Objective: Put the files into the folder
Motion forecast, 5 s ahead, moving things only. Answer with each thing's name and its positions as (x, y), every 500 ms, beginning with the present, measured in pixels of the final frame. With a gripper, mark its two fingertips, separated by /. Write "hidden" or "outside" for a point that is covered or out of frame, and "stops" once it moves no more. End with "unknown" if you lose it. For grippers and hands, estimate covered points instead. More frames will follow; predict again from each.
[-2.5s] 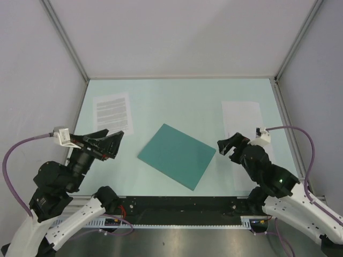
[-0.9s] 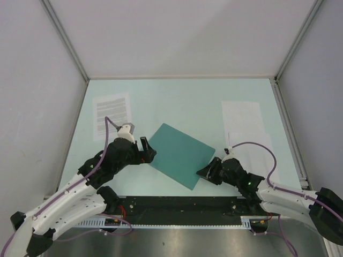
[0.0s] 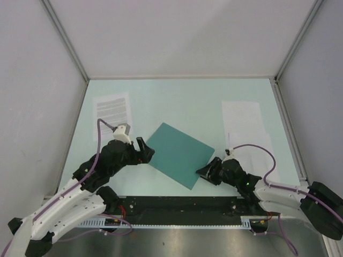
teal folder: (175, 155) (173, 153) (170, 152) (180, 129) (182, 125) (180, 129) (170, 136) (165, 138) (162, 140) stops
robot's left gripper: (137, 151)/(153, 150) (138, 151)/(154, 150) (138, 151)/(153, 150) (138, 149)/(156, 146) (153, 120)/(166, 106) (162, 129)/(166, 125) (143, 146)/(143, 146) (123, 146)/(138, 142) (147, 118)/(156, 116) (158, 127)/(165, 125) (162, 125)/(168, 124)
robot's right gripper: (197, 172)/(201, 175) (194, 172)/(198, 175) (189, 170)/(191, 171) (193, 144)/(193, 144) (190, 146)/(190, 146) (186, 153)/(186, 153) (182, 165)/(196, 156) (192, 139)/(205, 139) (174, 142)/(179, 142) (171, 144)/(173, 144) (171, 142)/(171, 142)

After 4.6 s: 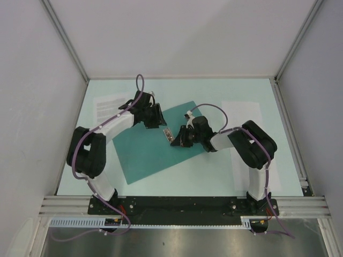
teal folder: (162, 141) (162, 141) (163, 143) (164, 143) (163, 143) (161, 143) (160, 143) (161, 144) (163, 145) (164, 148) (166, 149)
robot's left gripper: (159, 127)/(166, 124) (162, 125)/(168, 123) (159, 139)/(166, 138) (166, 153)/(169, 152) (168, 153)/(171, 152) (159, 152)/(168, 149) (156, 136)/(160, 134) (161, 134)/(161, 133) (166, 137)/(166, 137) (167, 141)/(167, 141) (169, 142)/(169, 142)
robot's right gripper: (171, 144)/(173, 144) (171, 142)/(171, 142) (172, 146)/(172, 146) (176, 145)/(176, 145) (174, 141)/(174, 141) (173, 141)/(173, 141) (172, 142)/(172, 142) (171, 142)/(171, 142) (170, 148)/(170, 148) (169, 154)/(169, 154) (173, 154)/(173, 154)

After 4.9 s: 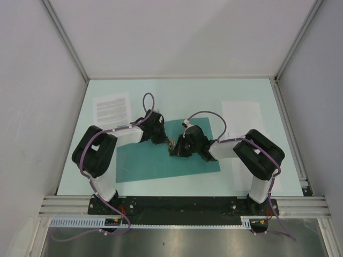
teal folder: (166, 149) (167, 149) (169, 149) (173, 148) (177, 147) stops
robot's left gripper: (168, 142)/(168, 142) (161, 144)/(169, 143) (172, 161)/(172, 161) (175, 160)/(175, 160) (177, 160)/(177, 160) (178, 161)/(178, 161) stops
robot's right gripper: (172, 154)/(172, 154) (173, 155)/(173, 155) (175, 155)/(175, 155) (178, 153)/(178, 153) (182, 152)/(182, 152) (178, 150)/(182, 151) (181, 154)/(183, 154) (181, 154)/(181, 154) (183, 154)/(183, 154) (184, 153)/(184, 153) (185, 148)/(185, 148)

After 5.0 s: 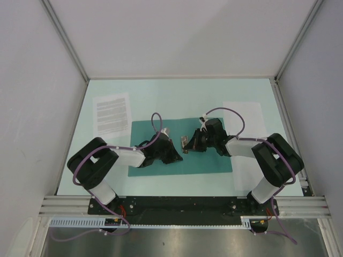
teal folder: (179, 146) (169, 150) stops
robot's left gripper: (180, 161)/(180, 161) (170, 164)/(171, 163) (158, 163)/(166, 163) (144, 152)/(153, 152) (146, 160)/(155, 160) (151, 173)/(160, 174) (153, 172)/(163, 173) (160, 178)/(169, 179) (180, 176)/(188, 177) (196, 171)/(207, 174) (237, 165)/(244, 167)
robot's right gripper: (185, 148)/(185, 148) (178, 143)/(181, 145) (164, 154)/(172, 156) (157, 143)/(164, 147) (158, 132)/(165, 136) (159, 131)/(168, 131) (160, 137)/(168, 136) (165, 132)/(174, 131) (222, 130)/(235, 137) (271, 138)/(279, 151) (277, 151)/(283, 166)

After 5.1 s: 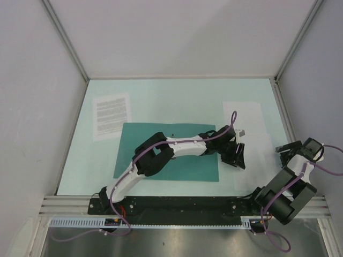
blank white paper sheet: (254, 161) (254, 161) (254, 161) (252, 159) (248, 152) (240, 146) (241, 148) (241, 146) (237, 140) stops
robot's left gripper: (237, 166)/(245, 167) (234, 159)/(241, 159) (229, 147)/(237, 147) (238, 160)/(248, 163) (235, 155)/(245, 157) (227, 144)/(236, 144) (230, 148)/(239, 149) (228, 145)/(236, 145) (224, 140)/(232, 139) (222, 138)/(230, 137) (222, 138)/(230, 137)
robot's right gripper: (277, 151)/(283, 166) (270, 149)/(276, 163) (262, 146)/(270, 159) (278, 155)/(283, 169) (266, 146)/(273, 158) (250, 143)/(259, 153) (260, 151)/(269, 163) (251, 142)/(260, 153) (241, 140)/(250, 150) (243, 143)/(252, 154) (242, 138)/(250, 147)

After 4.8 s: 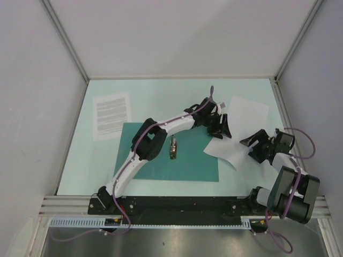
blank white paper sheet: (236, 138) (236, 137) (235, 137) (225, 132) (200, 134) (193, 145) (196, 152) stops
robot's left gripper: (222, 138)/(230, 137) (222, 138)/(230, 137) (221, 138)/(230, 137) (207, 128)/(220, 128) (166, 136)/(179, 136) (159, 142)/(172, 142) (159, 145)/(172, 145) (161, 147)/(173, 147) stops
robot's right gripper: (241, 141)/(248, 152) (242, 133)/(249, 142) (246, 142)/(249, 146) (236, 130)/(236, 130) (196, 137)/(196, 137) (210, 143)/(210, 143) (213, 151)/(213, 151) (212, 150)/(212, 150) (210, 150)/(210, 150) stops

